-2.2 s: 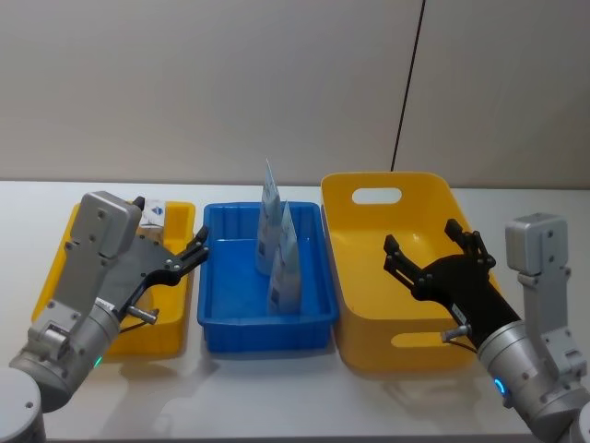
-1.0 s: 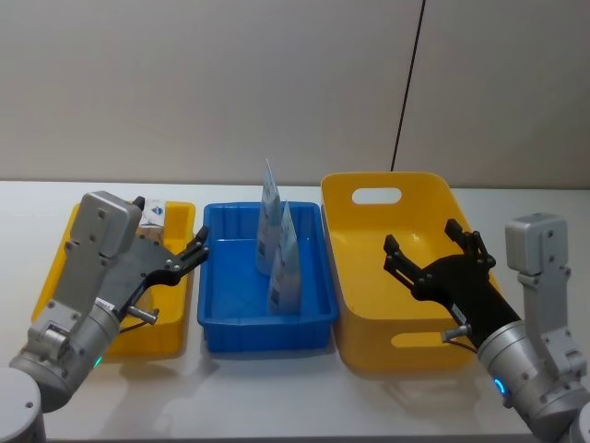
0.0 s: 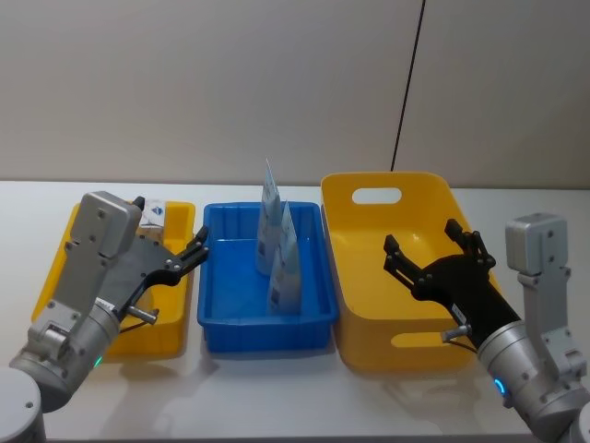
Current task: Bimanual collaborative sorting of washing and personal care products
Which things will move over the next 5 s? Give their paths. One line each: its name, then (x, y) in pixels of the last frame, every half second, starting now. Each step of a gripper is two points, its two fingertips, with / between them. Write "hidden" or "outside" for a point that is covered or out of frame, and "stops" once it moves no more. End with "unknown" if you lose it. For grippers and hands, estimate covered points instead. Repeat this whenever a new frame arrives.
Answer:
robot's left gripper: (143, 201)/(203, 230) (142, 201)/(202, 231) (127, 227)/(188, 251) (105, 260)/(166, 277) (96, 268)/(157, 282) (108, 256)/(165, 271) (106, 248)/(162, 262) (103, 249)/(159, 262) (104, 261)/(159, 274) (96, 265)/(152, 279) (104, 267)/(138, 276)

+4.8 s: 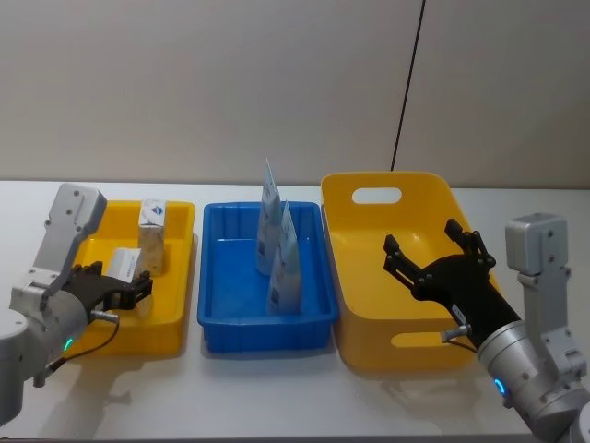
white patterned carton: (128, 284) (128, 282) (129, 279) (134, 253) (136, 200) (156, 164) (195, 156) (237, 184) (269, 226) (286, 252) (296, 277)
robot's left gripper: (99, 266)/(144, 277) (107, 268)/(132, 275) (107, 268)/(131, 274) (114, 236)/(138, 245) (115, 178)/(139, 192) (133, 134)/(155, 153) (172, 125)/(191, 146) (214, 151)/(230, 175) (247, 191)/(259, 217) (267, 218)/(278, 245) (279, 243)/(287, 270)

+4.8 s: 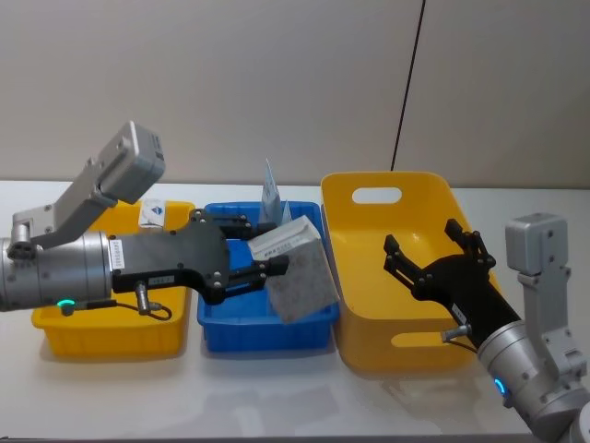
white patterned carton: (294, 269) (300, 289) (301, 294) (303, 306) (302, 337) (301, 359) stops
robot's left gripper: (275, 232)/(284, 259) (281, 252)/(290, 280) (283, 258)/(291, 286) (285, 263)/(293, 291) (293, 298)/(295, 329) (294, 317)/(293, 348) stops
robot's right gripper: (389, 238)/(449, 221) (389, 238)/(449, 221) (389, 238)/(449, 221) (389, 238)/(449, 221) (389, 238)/(449, 221) (389, 238)/(449, 221) (389, 238)/(449, 221) (386, 240)/(445, 221) (377, 249)/(431, 223) (373, 276)/(417, 237) (382, 327)/(411, 272)

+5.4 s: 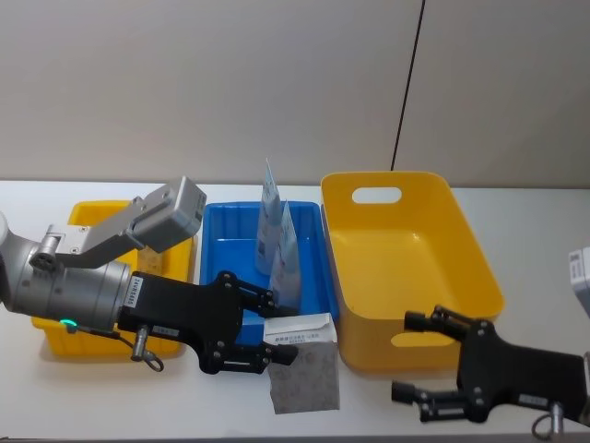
robot's right gripper: (391, 381)/(406, 315) (388, 437)/(390, 359) (365, 429)/(371, 353) (347, 430)/(354, 355) (337, 415)/(345, 345) (324, 408)/(334, 341) (306, 398)/(318, 335) (292, 394)/(303, 331) (285, 383)/(294, 337) (287, 370)/(291, 348) (287, 370)/(291, 348)

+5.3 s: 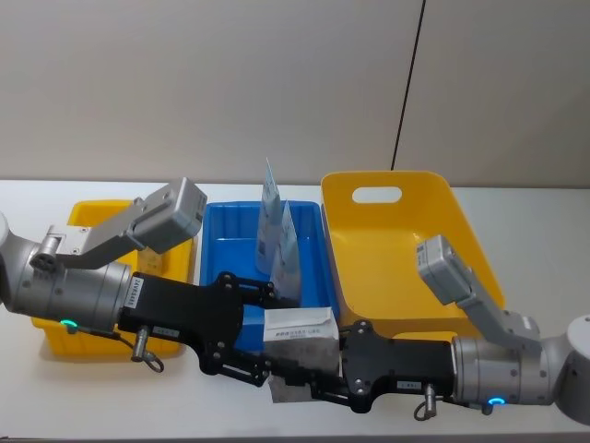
white patterned carton: (301, 354) (311, 347) (337, 325) (364, 294) (390, 260) (414, 226) (433, 205) (447, 192) (415, 303) (389, 303) (383, 303)
robot's left gripper: (297, 312)/(294, 365) (296, 302)/(292, 375) (285, 293)/(285, 364) (271, 277)/(278, 344) (252, 266)/(270, 324) (236, 276)/(259, 330) (230, 282)/(255, 335) stops
robot's right gripper: (286, 370)/(290, 347) (291, 365)/(295, 343) (316, 340)/(323, 320) (347, 312)/(356, 294) (372, 272)/(384, 257) (394, 232)/(410, 222) (416, 206)/(435, 200) (430, 195)/(450, 191) (420, 195)/(468, 186) (416, 196)/(476, 185) (416, 196)/(476, 185)

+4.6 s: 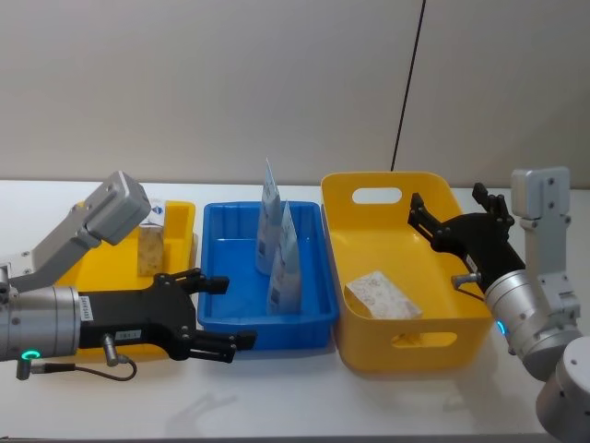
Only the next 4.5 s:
robot's right gripper: (416, 196)/(476, 185) (416, 196)/(476, 185) (416, 196)/(476, 185) (416, 196)/(476, 185) (415, 196)/(474, 185) (378, 202)/(435, 187) (324, 214)/(377, 190) (297, 220)/(351, 194) (284, 229)/(338, 202) (272, 242)/(324, 214)

